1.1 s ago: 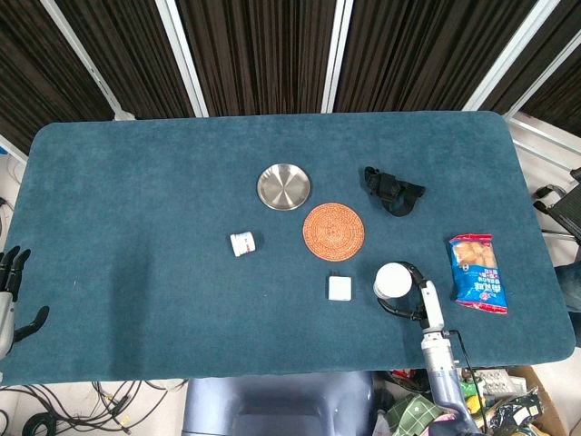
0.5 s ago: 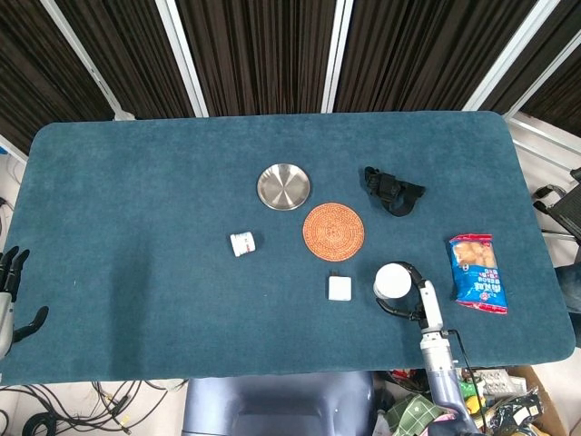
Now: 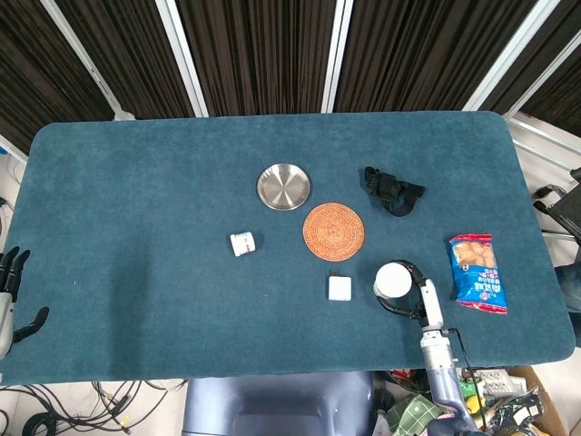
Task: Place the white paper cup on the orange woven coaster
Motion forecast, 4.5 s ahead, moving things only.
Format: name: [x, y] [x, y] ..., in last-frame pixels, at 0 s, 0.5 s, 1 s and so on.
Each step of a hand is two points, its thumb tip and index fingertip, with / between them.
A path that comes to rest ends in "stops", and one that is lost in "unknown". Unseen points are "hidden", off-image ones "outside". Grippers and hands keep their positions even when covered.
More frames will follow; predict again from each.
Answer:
white paper cup: [392, 281] [392, 281] [385, 267] [366, 241] [351, 221] [346, 219] stops
right robot hand: [378, 297]/[391, 262] [378, 295]/[393, 263] [371, 281]/[387, 248] [354, 255]/[369, 221] [339, 234]/[355, 202] [333, 232]/[353, 196] [332, 241]/[354, 192] [379, 257]/[397, 201] [436, 287]/[450, 225] [458, 312]/[474, 249]

